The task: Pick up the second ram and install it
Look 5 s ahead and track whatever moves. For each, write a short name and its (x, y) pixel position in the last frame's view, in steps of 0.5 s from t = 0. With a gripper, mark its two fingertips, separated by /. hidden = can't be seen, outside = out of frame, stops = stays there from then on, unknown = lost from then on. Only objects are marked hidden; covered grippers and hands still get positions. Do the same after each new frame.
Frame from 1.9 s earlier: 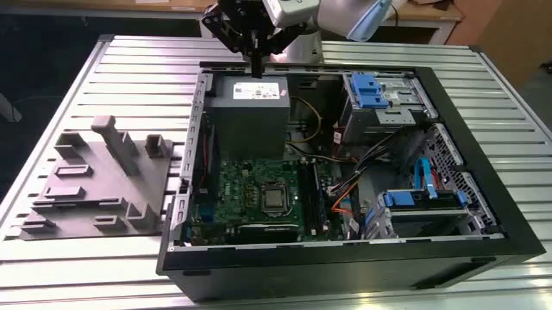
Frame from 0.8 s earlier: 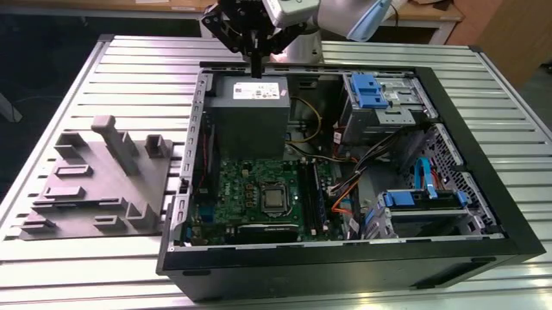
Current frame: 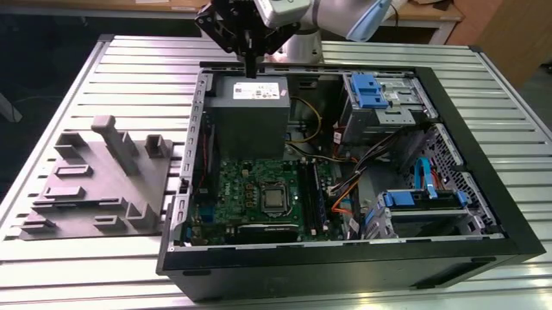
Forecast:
gripper: (253, 82)/(253, 82) (247, 82)/(247, 82) (241, 82)/(241, 82) (235, 82)/(235, 82) (229, 82)/(228, 82) (223, 82)/(223, 82) (217, 83)/(217, 83) (208, 83)/(208, 83) (198, 84)/(198, 84) (189, 84)/(189, 84) (182, 85)/(181, 85)

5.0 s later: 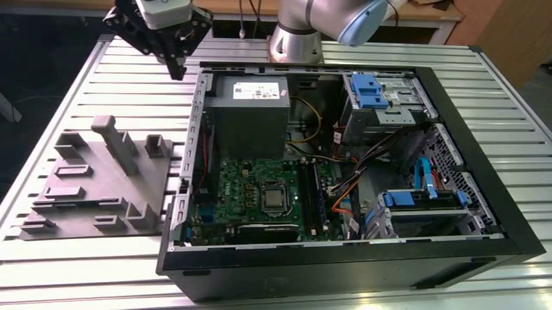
gripper: (182, 85)/(181, 85) (174, 86)/(174, 86) (163, 87)/(163, 87) (152, 88)/(152, 88) (143, 89)/(143, 89) (137, 91)/(137, 91) (130, 92)/(130, 92) (124, 93)/(124, 93) (120, 94)/(119, 94) (116, 95)/(116, 95) (112, 96)/(112, 96)

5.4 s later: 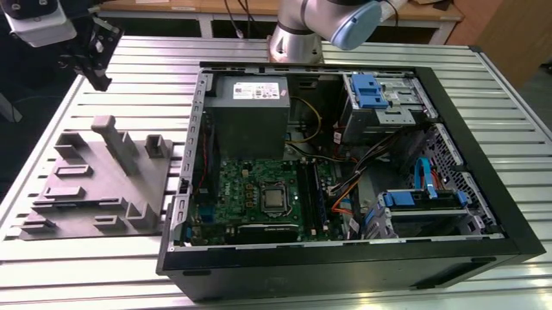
gripper: (108, 97)/(107, 97) (100, 98)/(100, 98) (90, 100)/(90, 100) (82, 103)/(82, 103) (78, 108)/(77, 108) (75, 116)/(75, 116) (73, 125)/(73, 125) (71, 135)/(71, 135) (69, 144)/(69, 144) (67, 151)/(66, 151) (63, 157)/(63, 157)

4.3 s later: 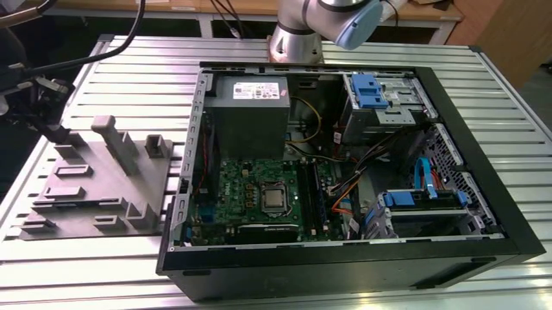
gripper: (68, 149)/(67, 149) (65, 155)/(64, 155) (62, 161)/(62, 161) (61, 166)/(61, 166) stops

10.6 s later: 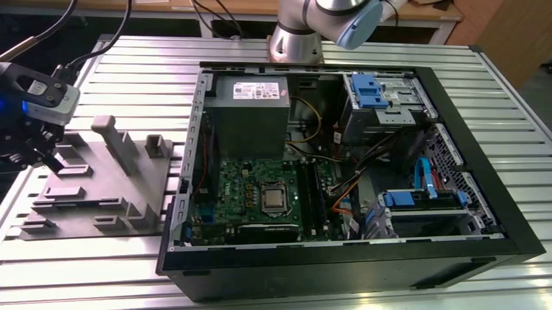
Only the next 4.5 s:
gripper: (62, 177)/(62, 177) (63, 178)/(63, 178) (63, 179)/(63, 179) (63, 180)/(63, 180) (63, 181)/(63, 182) (64, 182)/(63, 183) (63, 183)/(63, 183) (65, 184)/(65, 184) (66, 186)/(66, 187) (67, 189)/(67, 189)

